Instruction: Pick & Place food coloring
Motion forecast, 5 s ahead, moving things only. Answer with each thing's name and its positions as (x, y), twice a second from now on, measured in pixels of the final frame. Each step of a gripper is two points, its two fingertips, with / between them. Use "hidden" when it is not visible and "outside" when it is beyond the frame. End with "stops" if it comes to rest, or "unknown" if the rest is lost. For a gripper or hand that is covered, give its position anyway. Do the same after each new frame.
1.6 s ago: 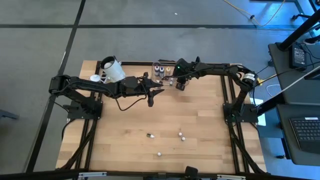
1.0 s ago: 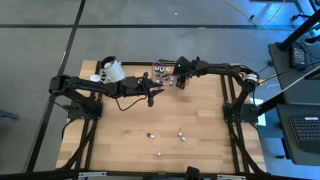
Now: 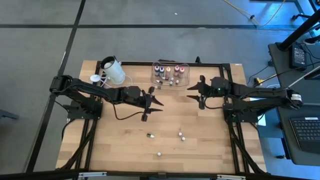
robot's left gripper: (164, 106)/(163, 110) (161, 115)/(159, 121) (158, 130)/(156, 136) (151, 133)/(150, 138) (151, 133)/(150, 138) (150, 134)/(149, 138) (153, 131)/(153, 132) (169, 95)/(170, 97) (166, 80)/(167, 81) stops
robot's right gripper: (187, 96)/(187, 89) (187, 96)/(187, 89) (187, 95)/(187, 89) (186, 96)/(187, 90) (185, 95)/(186, 88) (185, 95)/(186, 89) (185, 95)/(186, 89) (185, 95)/(186, 89) (186, 95)/(186, 89) (186, 95)/(186, 89) (184, 109)/(183, 103)

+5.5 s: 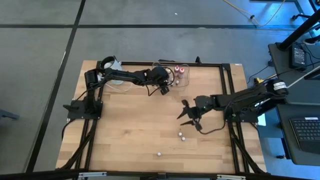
small white-capped food coloring bottle: (180, 134) (180, 134) (180, 134) (180, 134) (180, 134) (179, 134) (179, 106) (175, 78) (175, 78) stops
robot's left gripper: (167, 81)/(168, 83) (173, 82)/(174, 85) (168, 86)/(168, 90) (164, 90)/(165, 93) stops
robot's right gripper: (180, 125)/(177, 119) (182, 129)/(179, 123) (180, 135)/(177, 130) (180, 137)/(177, 131) (180, 136)/(179, 132) (179, 135)/(179, 133) (178, 109)/(178, 107) (175, 78)/(176, 77) stops

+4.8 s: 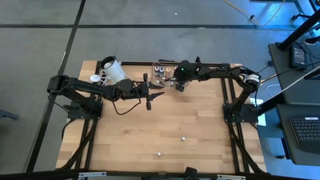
small white-capped food coloring bottle: (183, 139) (183, 139) (183, 139) (183, 139) (183, 139) (183, 139) (183, 139) (183, 139) (180, 106) (175, 79) (170, 78)
robot's right gripper: (175, 80)/(176, 79) (175, 81)/(176, 78) (174, 84)/(174, 80) (181, 120)/(179, 116) (187, 134)/(183, 127) (185, 141)/(181, 133) (183, 143)/(180, 138) (182, 142)/(181, 139) (177, 111)/(177, 109) (173, 77)/(174, 75) (169, 78)/(169, 76)

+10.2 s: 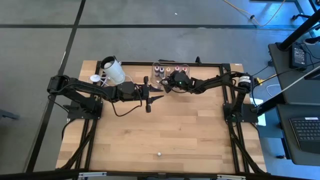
robot's left gripper: (164, 92)/(164, 95) (163, 92)/(164, 95) (163, 92)/(164, 96) (163, 92)/(164, 96) (163, 92)/(164, 96) (163, 92)/(164, 96) (163, 92)/(164, 96) (164, 98)/(164, 101) (165, 131)/(164, 135) (164, 150)/(160, 155) (162, 153)/(157, 159)
robot's right gripper: (166, 80)/(168, 78) (166, 81)/(168, 79) (167, 81)/(169, 79) (167, 81)/(169, 79) (167, 81)/(169, 79) (166, 81)/(169, 78) (165, 89)/(166, 84) (174, 123)/(171, 118) (175, 125)/(173, 120) (176, 125)/(174, 120) (175, 121)/(173, 116)

